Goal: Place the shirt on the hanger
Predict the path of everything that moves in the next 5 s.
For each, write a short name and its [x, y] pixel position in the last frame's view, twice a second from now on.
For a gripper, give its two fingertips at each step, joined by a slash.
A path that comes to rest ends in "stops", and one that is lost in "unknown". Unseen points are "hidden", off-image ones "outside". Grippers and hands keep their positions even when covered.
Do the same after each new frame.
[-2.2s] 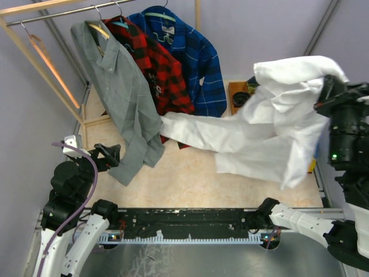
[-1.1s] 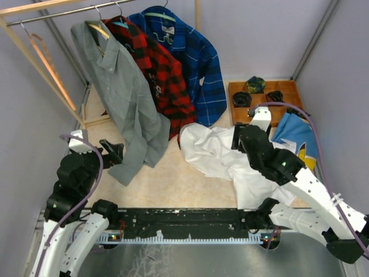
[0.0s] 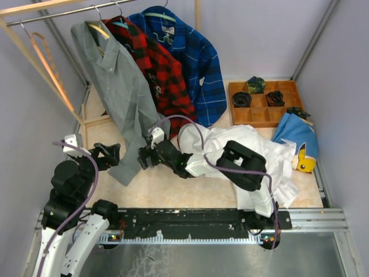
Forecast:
white shirt: [247, 160] [247, 160] [247, 160] [247, 160] [247, 160] [247, 160] [248, 161] [253, 162] [257, 164] stops
gray button-up shirt: [123, 100] [123, 99] [119, 96] [118, 94] [124, 94] stops
robot's left gripper: [100, 147]/[118, 144] [100, 148]/[118, 144] [96, 149]/[113, 145] [92, 151]/[109, 147] [92, 150]/[110, 146] [94, 150]/[112, 145] stops
robot's right gripper: [138, 159]/[153, 149] [133, 153]/[148, 146] [122, 161]/[122, 161] [137, 143]/[140, 143] [164, 136]/[183, 132] [200, 138]/[214, 136] [223, 153]/[224, 153] [279, 154]/[279, 154] [308, 136]/[322, 150] [237, 111]/[251, 114] [201, 119]/[213, 121]

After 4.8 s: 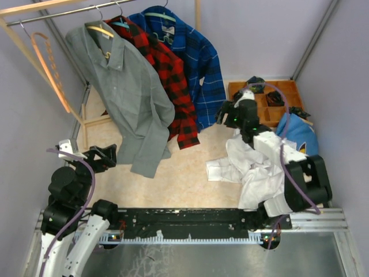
robot's right gripper: [215, 116]/[228, 118] [198, 118]/[206, 119] [185, 125]/[192, 127] [184, 123]/[193, 122] [185, 130]/[190, 129] [164, 128]/[164, 128] [152, 111]/[155, 112] [178, 119]/[188, 120] [160, 159]/[163, 156] [147, 169]/[148, 169] [133, 160]/[134, 159]

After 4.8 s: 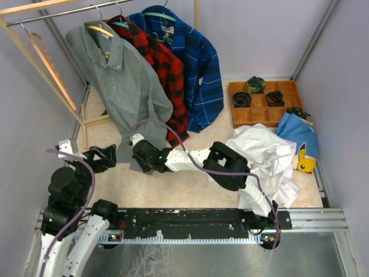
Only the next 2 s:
robot's left gripper: [95, 149]/[114, 144] [92, 150]/[111, 145] [92, 150]/[110, 145] [94, 149]/[113, 145] [101, 144]/[121, 142]
robot's right gripper: [142, 166]/[142, 165] [124, 147]/[126, 146] [116, 149]/[123, 142] [148, 157]/[165, 145] [205, 144]/[226, 137]

